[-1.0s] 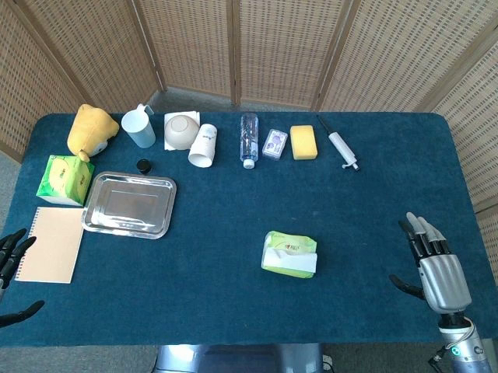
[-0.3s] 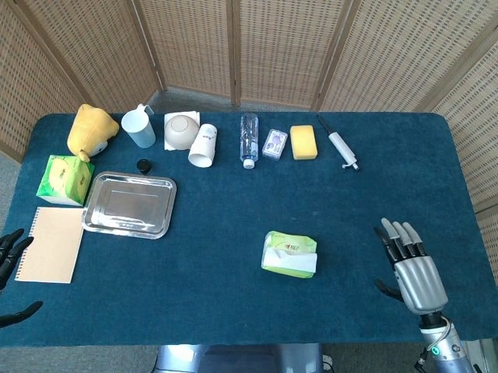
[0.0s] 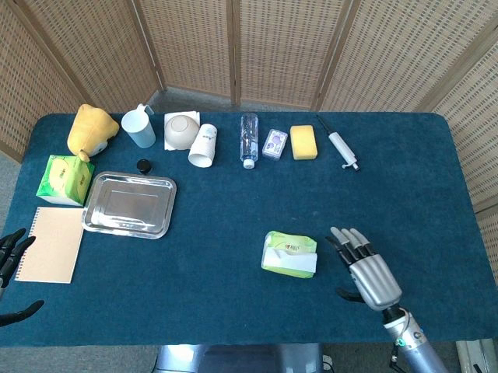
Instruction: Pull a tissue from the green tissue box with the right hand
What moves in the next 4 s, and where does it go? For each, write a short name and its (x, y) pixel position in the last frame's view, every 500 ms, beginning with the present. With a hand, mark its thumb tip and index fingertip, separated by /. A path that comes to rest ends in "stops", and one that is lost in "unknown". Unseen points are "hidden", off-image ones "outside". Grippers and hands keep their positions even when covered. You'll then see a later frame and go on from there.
white tissue: (289, 260) (289, 260) (290, 260) (280, 254) (259, 246) (228, 253) (211, 267) (219, 263) (219, 263)
right robot hand: (337, 291)/(326, 237) (293, 281)/(272, 228) (286, 269)/(279, 253) (277, 261)/(272, 245) (259, 254)/(251, 236) (227, 261)/(219, 242) (205, 270)/(198, 255) (213, 270)/(190, 224) (255, 260)/(231, 209)

